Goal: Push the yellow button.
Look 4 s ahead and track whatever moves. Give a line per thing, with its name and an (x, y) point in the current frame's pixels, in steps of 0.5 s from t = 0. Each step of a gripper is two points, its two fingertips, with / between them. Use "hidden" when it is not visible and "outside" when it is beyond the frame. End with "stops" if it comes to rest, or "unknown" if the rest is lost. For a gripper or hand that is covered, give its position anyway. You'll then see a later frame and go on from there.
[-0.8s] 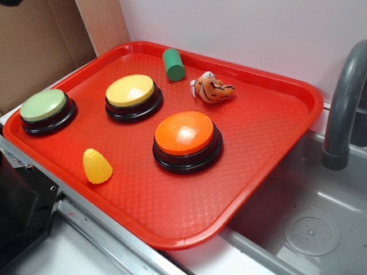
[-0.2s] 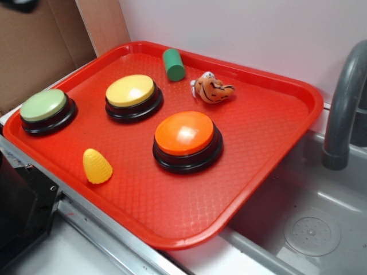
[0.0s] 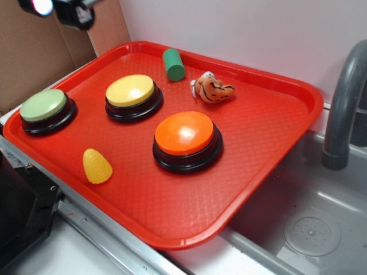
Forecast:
robot's right gripper: (52, 21)/(86, 31) (100, 59)/(128, 71) (106, 87)/(133, 100) (89, 65)/(119, 83) (70, 21)/(107, 38) (67, 26)/(103, 36) (54, 20)/(92, 27) (44, 12)/(83, 18) (45, 10)/(85, 18)

